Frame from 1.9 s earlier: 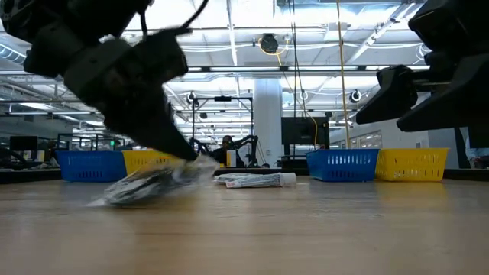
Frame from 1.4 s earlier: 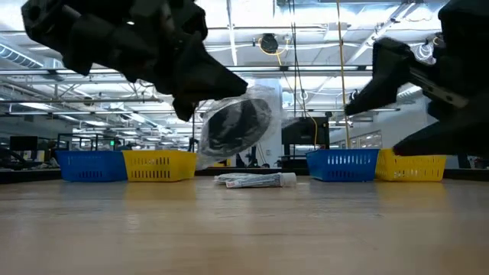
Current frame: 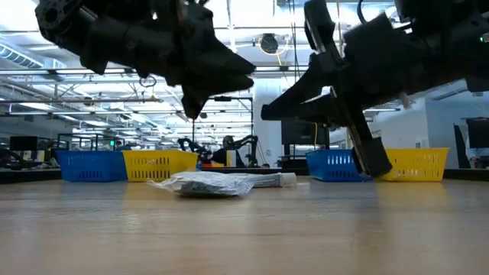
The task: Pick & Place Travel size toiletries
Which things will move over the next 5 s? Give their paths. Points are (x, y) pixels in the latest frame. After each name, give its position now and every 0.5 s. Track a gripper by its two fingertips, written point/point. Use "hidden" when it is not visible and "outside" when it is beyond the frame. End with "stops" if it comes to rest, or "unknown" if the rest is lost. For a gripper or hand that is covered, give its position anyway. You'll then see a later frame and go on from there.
black round brush in clear bag: (205, 184) (205, 184) (206, 184) (225, 169) (250, 142) (250, 132) (243, 164) (238, 183) (251, 184) (265, 166) (272, 132)
robot's left gripper: (255, 81)/(256, 69) (190, 151)/(195, 145) (199, 179)/(217, 166) (212, 168)/(213, 167) (243, 94)/(243, 93) (249, 58)/(250, 58) (250, 57)/(250, 56) (226, 145)/(236, 137) (255, 187)/(268, 175) (275, 146)/(275, 145) (281, 78)/(281, 78)
robot's right gripper: (261, 120)/(261, 119) (280, 113)/(280, 111) (310, 120)/(307, 118) (307, 124)/(304, 122) (300, 140)/(293, 143) (282, 81)/(276, 100) (282, 112)/(279, 118) (300, 129)/(295, 135) (310, 109)/(301, 117) (322, 141)/(314, 146) (304, 101)/(290, 121)

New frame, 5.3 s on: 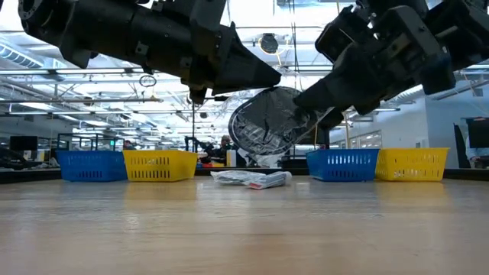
black round brush in clear bag: (274, 122) (305, 121) (340, 108) (340, 133) (342, 140) (342, 148) (343, 152) (344, 157) (344, 160) stops
robot's left gripper: (281, 78)/(281, 78) (277, 81)/(285, 71) (274, 88)/(288, 74) (272, 94)/(285, 81) (272, 95)/(285, 82) (272, 95)/(285, 82) (271, 97)/(284, 85) (271, 98)/(284, 86) (271, 100)/(284, 88) (270, 103)/(283, 92) (270, 104)/(283, 92)
robot's right gripper: (290, 108)/(282, 119) (307, 112)/(305, 114) (349, 104)/(350, 104) (344, 131)/(344, 131) (345, 140)/(344, 141) (339, 141)/(339, 144) (337, 128)/(339, 128) (349, 148)/(349, 148) (332, 154)/(332, 154) (327, 144)/(327, 144) (331, 158)/(331, 158)

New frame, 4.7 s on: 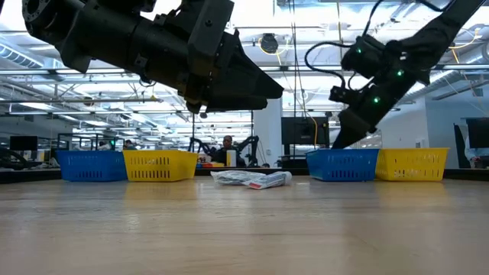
small white toothpaste tube: (268, 180) (268, 180) (268, 180) (268, 180) (268, 180) (285, 178) (316, 164) (336, 131) (340, 140) (365, 140) (380, 127)
robot's left gripper: (270, 103)/(283, 92) (269, 105)/(282, 93) (260, 121)/(275, 113) (252, 140)/(267, 138) (267, 177)/(285, 181) (279, 187)/(288, 190) (316, 166)/(319, 166) (343, 127)/(347, 125) (344, 125)/(349, 123) (332, 125)/(353, 118) (325, 135)/(349, 127)
robot's right gripper: (331, 156)/(331, 156) (327, 142)/(327, 142) (343, 114)/(343, 114) (373, 135)/(373, 135) (368, 146)/(368, 146) (371, 151)/(371, 151) (372, 159)/(357, 156) (354, 124)/(334, 132) (349, 137)/(344, 138) (378, 145)/(374, 146) (384, 91)/(385, 91)

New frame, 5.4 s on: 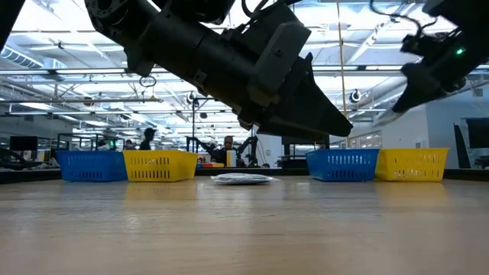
small white toothpaste tube: (390, 115) (396, 148) hidden hidden hidden hidden hidden hidden hidden hidden hidden
flat toiletry in clear wrapper: (243, 179) (243, 179) (243, 179) (243, 179) (243, 179) (243, 179) (268, 181) (294, 183) (311, 184) (328, 185) (338, 186)
robot's left gripper: (325, 136)/(348, 129) (323, 138)/(346, 132) (322, 140)/(345, 134) (294, 133)/(317, 129) (228, 126)/(250, 129) (241, 156)/(260, 158) (257, 182)/(278, 180) (321, 140)/(339, 117) (247, 181)/(268, 181) (295, 187)/(312, 183) (312, 187)/(329, 180)
robot's right gripper: (397, 115)/(399, 115) (392, 148)/(395, 146) (390, 159)/(397, 155) (370, 130)/(373, 132) (360, 94)/(352, 99) (376, 146)/(363, 146) (374, 143)/(361, 144) (376, 163)/(364, 161) (371, 185)/(354, 177) (377, 196)/(352, 174) (366, 211)/(342, 178)

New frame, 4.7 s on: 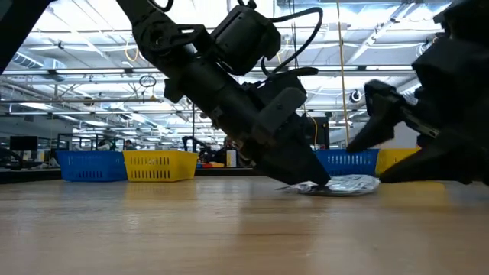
flat toiletry in clear wrapper: (335, 186) (341, 186) (342, 187) (319, 185) (320, 185) (319, 185) (316, 182) (322, 180) (325, 114) (333, 133) (338, 147)
robot's left gripper: (304, 191)/(321, 187) (311, 188)/(328, 181) (313, 185)/(330, 178) (314, 170)/(331, 159) (270, 178)/(289, 174) (276, 186)/(294, 184) (292, 177)/(310, 169) (296, 123)/(306, 130) (284, 100)/(301, 112) (278, 112)/(296, 122) (278, 112)/(295, 122)
robot's right gripper: (378, 209)/(351, 179) (375, 191)/(351, 164) (386, 202)/(353, 175) (361, 204)/(342, 183) (366, 214)/(345, 196) (365, 215)/(339, 194) (352, 210)/(345, 204) (349, 191)/(349, 190) (347, 118)/(347, 118) (352, 128)/(352, 128) (353, 143)/(353, 143)

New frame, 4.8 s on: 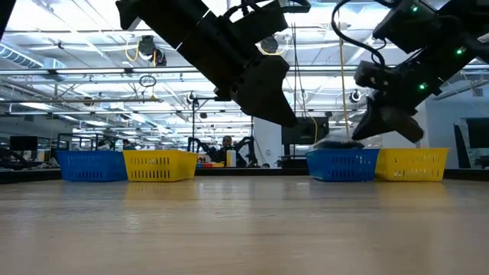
flat toiletry in clear wrapper: (338, 145) (338, 149) (339, 154) (339, 154) (342, 154) (347, 153) (347, 153) (345, 156) stops
robot's right gripper: (353, 143)/(353, 143) (358, 145)/(357, 144) (361, 146)/(357, 138) (332, 134)/(332, 133) (326, 152)/(326, 152) (333, 152)/(333, 152) (366, 141)/(366, 141) (373, 151)/(373, 151) (358, 159)/(358, 159) (348, 138)/(348, 138) (331, 150)/(331, 150)

